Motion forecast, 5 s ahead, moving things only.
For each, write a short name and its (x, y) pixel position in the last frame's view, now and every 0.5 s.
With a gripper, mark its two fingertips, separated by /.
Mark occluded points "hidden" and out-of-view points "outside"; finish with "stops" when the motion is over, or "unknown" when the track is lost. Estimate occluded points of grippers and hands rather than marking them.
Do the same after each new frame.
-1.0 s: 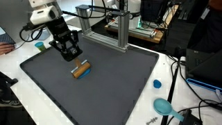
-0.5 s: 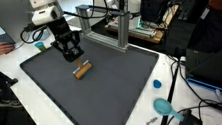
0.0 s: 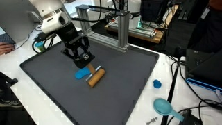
wooden roller with handle: (95, 75) (94, 67) (98, 61) (101, 59) (101, 58) (101, 49) (105, 35) (107, 29) (108, 26) (110, 25) (112, 24)
gripper: (83, 63)/(89, 57) (84, 56)/(90, 51) (90, 44)/(98, 40) (95, 41)/(103, 38) (94, 42)/(103, 39) (91, 31)/(100, 30) (98, 15)/(106, 15) (102, 11)/(109, 11) (104, 6)/(111, 7) (106, 6)/(112, 7) (106, 6)/(114, 7)

